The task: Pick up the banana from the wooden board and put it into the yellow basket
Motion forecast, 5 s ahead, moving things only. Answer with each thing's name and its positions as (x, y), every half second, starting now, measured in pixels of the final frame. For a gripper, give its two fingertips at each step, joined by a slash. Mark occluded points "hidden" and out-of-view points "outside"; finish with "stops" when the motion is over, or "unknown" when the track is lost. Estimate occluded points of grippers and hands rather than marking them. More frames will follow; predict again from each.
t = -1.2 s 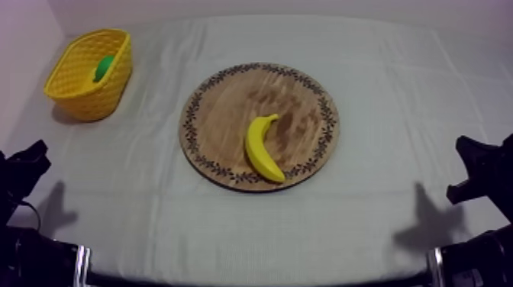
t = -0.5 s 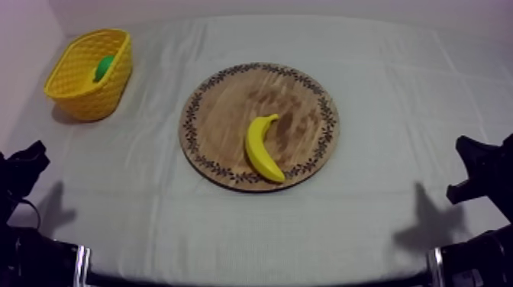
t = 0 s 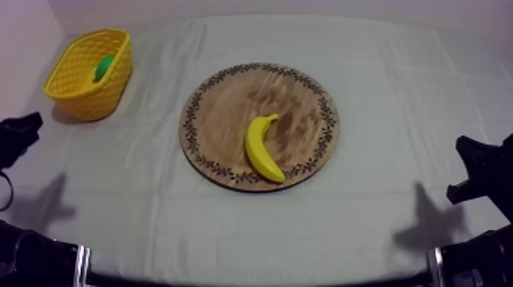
yellow banana: (260, 150) (260, 150) (260, 150) (260, 150) (260, 150) (260, 150) (260, 150) (260, 150) (256, 153) (231, 120) (167, 61)
robot's left gripper: (38, 120)/(38, 120) (33, 61)/(33, 61) (92, 44)/(92, 44) (162, 74)/(162, 74) (184, 75)/(205, 73) (191, 80)/(251, 74) (210, 112)/(267, 114) (220, 131)/(269, 139) (231, 141)/(254, 145) (221, 118)/(240, 121) (152, 47)/(173, 45)

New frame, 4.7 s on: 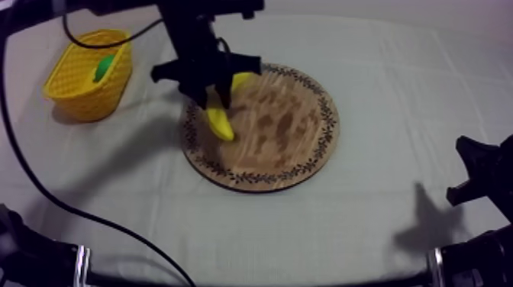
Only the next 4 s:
yellow banana: (220, 103) (132, 33) (73, 15) (89, 56) (99, 80) hidden hidden hidden hidden
green toy fruit: (105, 71) (105, 71) (105, 71) (101, 71) (98, 70) (96, 70) stops
purple toy grapes: hidden hidden hidden hidden (82, 93) (87, 89) (93, 84) stops
robot's left gripper: (199, 97)/(219, 98) (115, 25)/(135, 21) (60, 16)/(77, 11) (51, 34)/(78, 29) (37, 36)/(76, 27) (28, 25)/(44, 20) (31, 72)/(31, 72) (47, 128)/(47, 128) (47, 149)/(47, 149)

